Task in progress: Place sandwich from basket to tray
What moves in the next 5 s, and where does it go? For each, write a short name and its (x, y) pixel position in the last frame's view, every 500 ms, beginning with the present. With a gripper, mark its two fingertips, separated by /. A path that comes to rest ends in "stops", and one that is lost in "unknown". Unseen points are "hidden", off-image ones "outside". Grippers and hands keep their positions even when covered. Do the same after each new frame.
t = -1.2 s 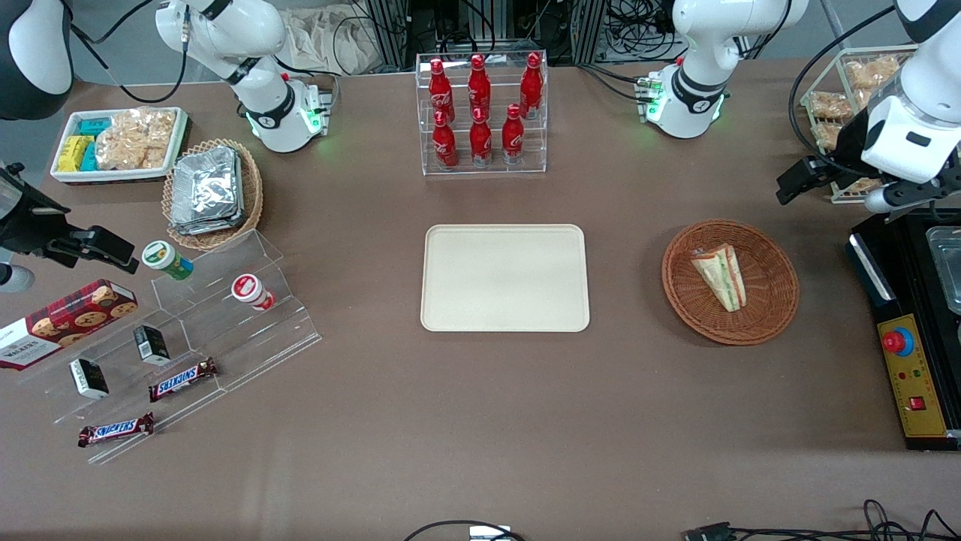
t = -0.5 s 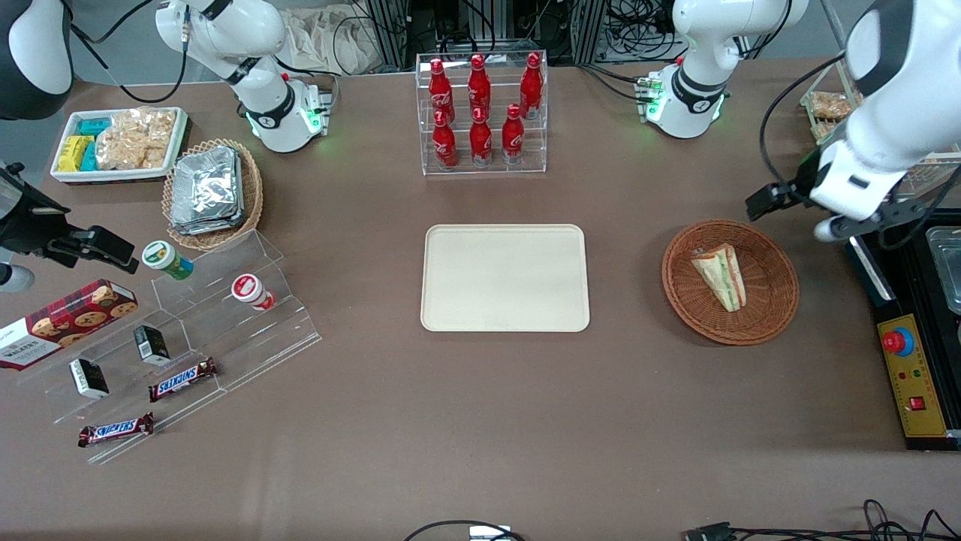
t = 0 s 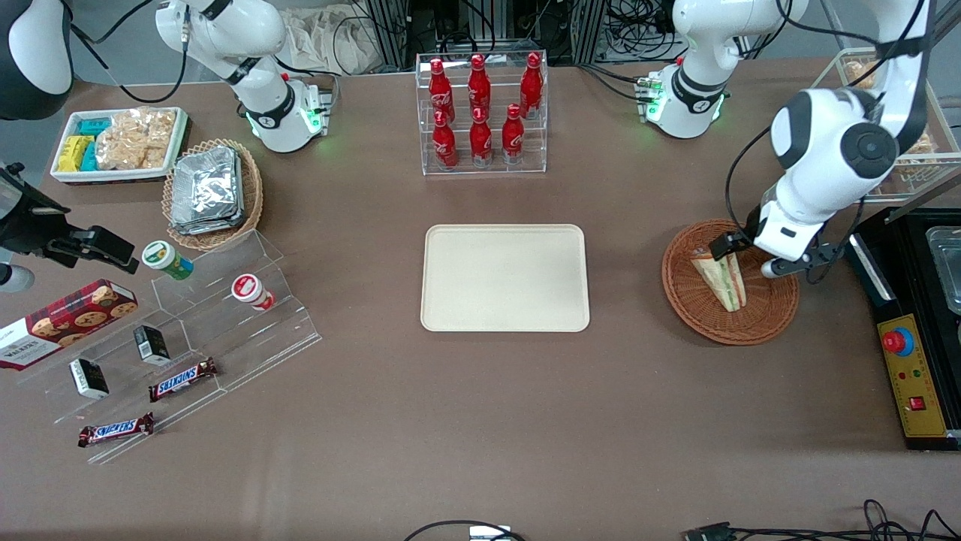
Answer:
wrapped triangular sandwich: (721, 277) (721, 277) (721, 277) (746, 256) (738, 238) (677, 237) (596, 266) (569, 278) stops
gripper: (716, 257)/(756, 245) (701, 274)/(736, 262) (704, 275)/(726, 267) (736, 250)/(745, 247) (772, 218)/(783, 216) (671, 216)/(683, 215) (589, 250)/(599, 250) (563, 269)/(572, 269) (558, 269)/(565, 269) (551, 268)/(581, 268) (583, 248)/(633, 238)

